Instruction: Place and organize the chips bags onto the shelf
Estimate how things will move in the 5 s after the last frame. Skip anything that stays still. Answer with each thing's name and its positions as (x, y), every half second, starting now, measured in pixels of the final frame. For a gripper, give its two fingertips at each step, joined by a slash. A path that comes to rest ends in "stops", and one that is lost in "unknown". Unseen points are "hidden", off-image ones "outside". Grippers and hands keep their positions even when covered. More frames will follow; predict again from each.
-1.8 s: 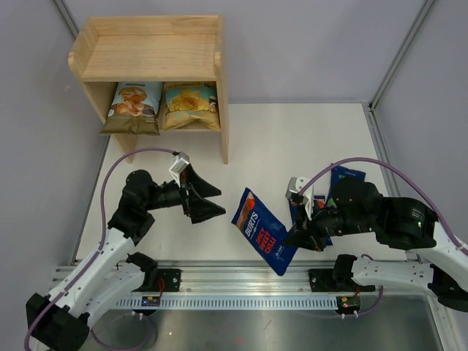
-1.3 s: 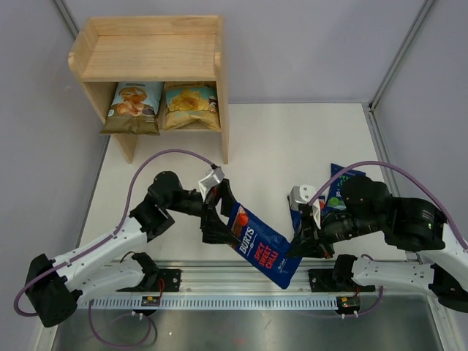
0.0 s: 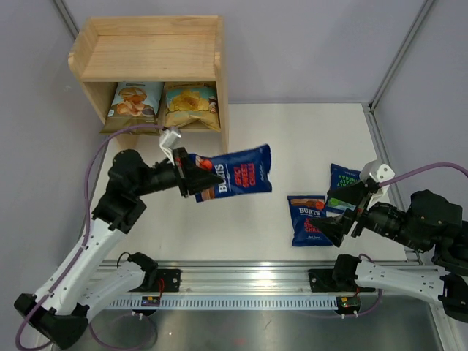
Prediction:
blue Burts sweet chilli chips bag: (233, 174) (167, 94) (135, 68) (121, 56) (116, 51) stops
robot's left gripper: (223, 177)/(224, 178) (161, 102)/(161, 101) (129, 70)/(129, 68) (110, 56)/(109, 53) (113, 62)/(112, 55) (103, 69)/(100, 40) (87, 82)/(88, 49) (76, 92)/(85, 61) (131, 165)/(152, 154) (160, 192)/(182, 190) (165, 191)/(187, 192)
robot's right gripper: (309, 218)/(326, 192) (313, 207)/(333, 187) (307, 204)/(327, 187) (313, 205)/(332, 188) (317, 206)/(335, 189) (317, 206)/(335, 189) (308, 202)/(329, 187) (276, 186)/(303, 180) (306, 181)/(331, 188) (306, 196)/(327, 206) (305, 194)/(325, 205)

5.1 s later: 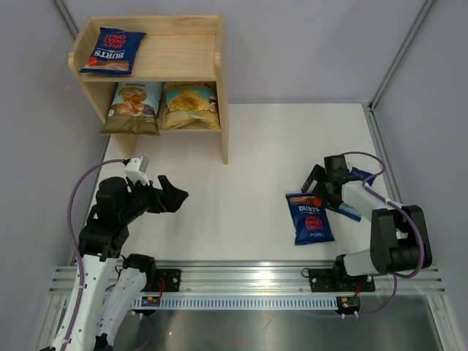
blue Burts sweet chilli chips bag: (310, 219) (309, 219) (309, 219) (306, 224) (303, 215) (289, 195) (258, 176) (228, 178) (212, 179) (219, 181) (239, 195)
robot's left gripper: (165, 191)/(187, 193) (166, 192)/(188, 193) (169, 193)/(191, 196) (170, 193)/(191, 196) (170, 193)/(191, 196) (175, 189)/(195, 191) (196, 186)/(212, 199) (200, 175)/(219, 196) (202, 175)/(211, 181) (215, 181)/(216, 182) (248, 195)/(249, 198)
robot's right gripper: (304, 192)/(324, 203) (302, 185)/(322, 195) (302, 190)/(320, 197) (308, 198)/(310, 198) (303, 190)/(303, 190) (285, 170)/(285, 170) (258, 154)/(258, 154) (229, 152)/(229, 152) (211, 162)/(211, 162) (234, 160)/(246, 162) (263, 217)/(268, 195)

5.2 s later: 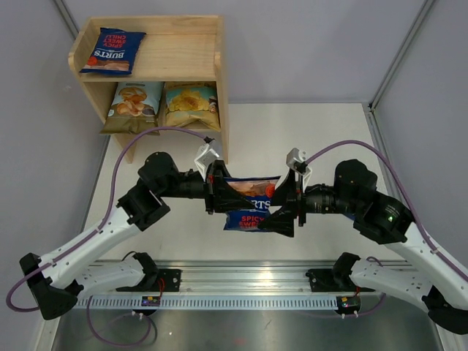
blue Burts sweet chilli chips bag: (250, 204) (251, 210) (253, 210) (257, 203) (266, 185) (264, 163) (248, 146) (237, 147) (225, 149) (215, 147) (176, 118)
robot's left gripper: (255, 202)/(255, 205) (253, 205)/(253, 207) (259, 198)/(258, 200) (261, 192)/(260, 195) (245, 163)/(249, 183) (212, 167)/(211, 182) (212, 171)/(197, 192) (209, 167)/(196, 186) (208, 169)/(204, 176) (196, 170)/(194, 173) (158, 144)/(158, 144)
robot's right gripper: (258, 224)/(263, 203) (269, 219)/(277, 196) (257, 230)/(257, 207) (259, 210)/(260, 204) (264, 198)/(264, 197) (269, 174)/(269, 173) (240, 158)/(240, 157) (234, 161)/(234, 160) (226, 163)/(226, 162) (232, 171)/(232, 159) (271, 168)/(278, 156)

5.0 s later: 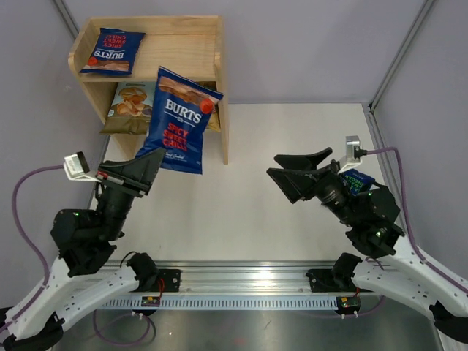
blue Burts sweet chilli chips bag: (179, 121) (146, 81) (149, 41) (157, 36) (154, 41) (155, 43) (156, 44) (157, 44) (158, 44) (158, 49) (158, 49)
robot's left gripper: (164, 147)/(164, 147) (137, 102)/(139, 100) (140, 51)/(142, 47) (145, 45)/(146, 41) (142, 52)/(143, 48) (131, 51)/(139, 36) (128, 63)/(143, 48) (124, 59)/(137, 50) (124, 59)/(133, 53) (112, 63)/(138, 48) (103, 72)/(133, 57)
robot's right gripper: (269, 168)/(275, 155) (286, 169)/(297, 165) (296, 171)/(307, 169) (310, 173)/(320, 171) (314, 172)/(324, 171) (319, 173)/(329, 172) (327, 174)/(337, 173) (327, 174)/(337, 174) (329, 175)/(339, 175) (319, 172)/(336, 174) (291, 162)/(317, 166)

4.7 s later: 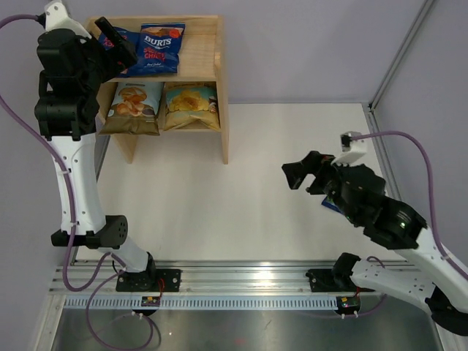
blue and green Burts salt and vinegar chips bag: (348, 192) (348, 192) (348, 192) (348, 192) (340, 188) (322, 184) (311, 181) (309, 179) (295, 168) (263, 147) (233, 145)
robot's left gripper: (101, 60)/(130, 44) (123, 110)/(150, 103) (176, 185)/(193, 186) (174, 188)/(192, 191) (175, 189)/(193, 194) (174, 189)/(193, 193) (175, 190)/(193, 193) (174, 189)/(192, 191) (190, 188)/(208, 190) (229, 191)/(242, 196) (232, 180)/(243, 186)
robot's right gripper: (285, 165)/(311, 166) (310, 153)/(334, 163) (344, 169)/(359, 189) (356, 186)/(367, 208) (350, 183)/(359, 201) (332, 184)/(338, 194) (320, 189)/(322, 191) (320, 190)/(320, 192) (309, 175)/(310, 176) (277, 156)/(278, 158) (246, 155)/(246, 156)

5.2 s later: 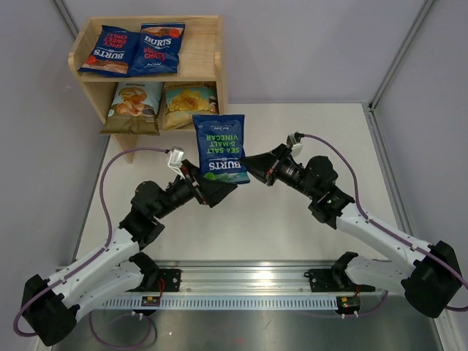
blue and green Burts salt and vinegar chips bag: (221, 149) (217, 155) (224, 165) (239, 178) (248, 187) (251, 189) (260, 176) (255, 160) (246, 162) (242, 164) (222, 148)
robot's left gripper: (226, 174)/(236, 183) (222, 174)/(224, 176) (227, 185)/(228, 188) (233, 202)/(233, 207) (239, 210)/(238, 215) (243, 209)/(242, 214) (236, 178)/(236, 198) (226, 173)/(217, 192) (219, 170)/(215, 179) (223, 169)/(222, 173) (202, 160)/(202, 162)
robot's right gripper: (240, 160)/(240, 161) (235, 165)/(235, 166) (248, 163)/(251, 168) (258, 191)/(266, 185) (254, 201)/(259, 191) (255, 191)/(256, 189) (272, 174)/(272, 173) (261, 159)/(261, 159) (254, 160)/(254, 160) (252, 162)/(251, 162) (275, 161)/(278, 160)

